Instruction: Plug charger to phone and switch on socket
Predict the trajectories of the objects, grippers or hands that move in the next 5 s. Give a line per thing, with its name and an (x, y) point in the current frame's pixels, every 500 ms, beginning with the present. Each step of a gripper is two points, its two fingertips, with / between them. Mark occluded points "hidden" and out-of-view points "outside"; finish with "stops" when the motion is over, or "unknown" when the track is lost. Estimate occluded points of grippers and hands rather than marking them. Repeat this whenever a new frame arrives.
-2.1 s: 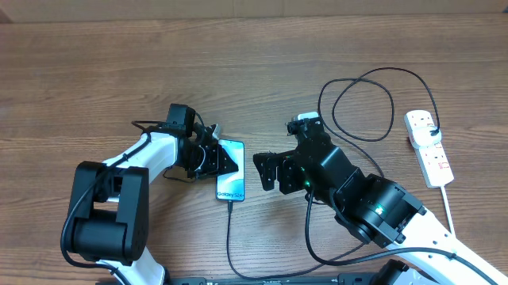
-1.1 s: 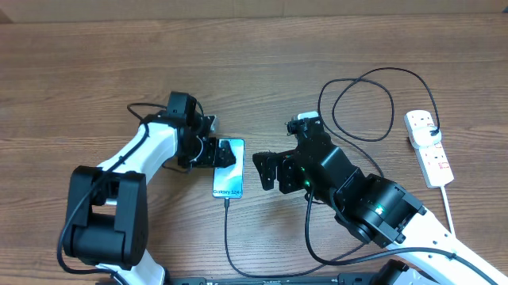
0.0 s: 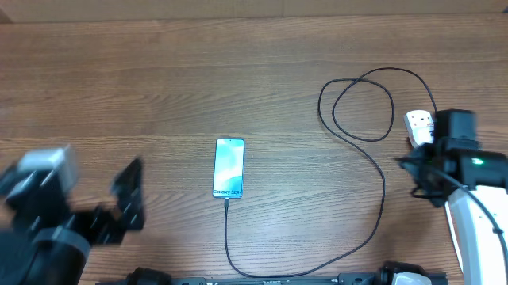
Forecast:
robot's left gripper: (69, 170)/(134, 165) (41, 225)/(106, 210) (41, 225)/(105, 210) (41, 225)/(105, 210) (41, 225)/(105, 210) (41, 225)/(105, 210) (41, 225)/(105, 210) (41, 225)/(105, 210) (23, 251)/(87, 228) outside outside
robot's right gripper: (413, 166)/(432, 188) (449, 176)/(449, 176) (450, 153)/(450, 153) (444, 150)/(444, 150) (440, 146)/(440, 146) (438, 147)/(438, 147) (437, 147)/(437, 147) (436, 148)/(436, 148) (442, 147)/(442, 147) outside outside

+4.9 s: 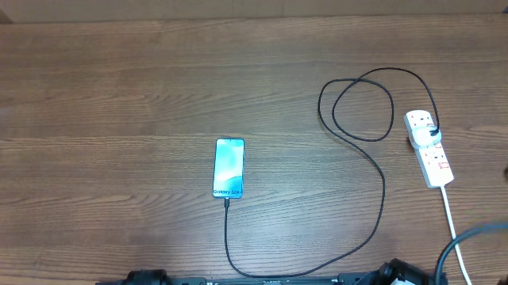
robot's right gripper: outside outside outside outside outside outside outside outside outside outside (438, 160)/(474, 170)

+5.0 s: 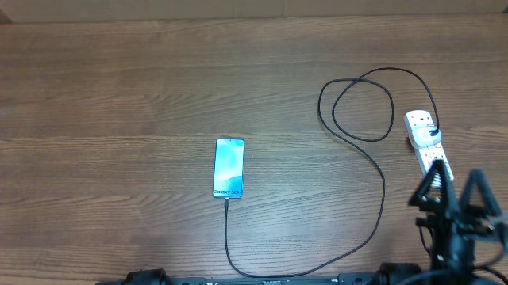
robot's left gripper: outside outside outside outside outside outside outside (85, 224)/(133, 208) (125, 176)/(166, 169) (131, 165)/(172, 163) (133, 168)/(175, 167)
robot's right gripper: (438, 160)/(474, 170) (409, 146)/(442, 153) (389, 151)/(420, 161) (387, 153)/(417, 163) stops

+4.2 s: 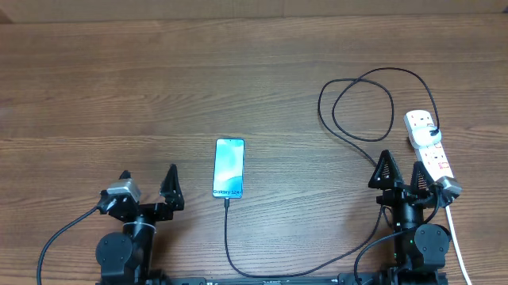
robot's right gripper: (386, 153)/(417, 163) (386, 153)/(417, 163) (386, 153)/(417, 163) (387, 153)/(417, 163) (387, 153)/(417, 163) (380, 155)/(415, 162) stops

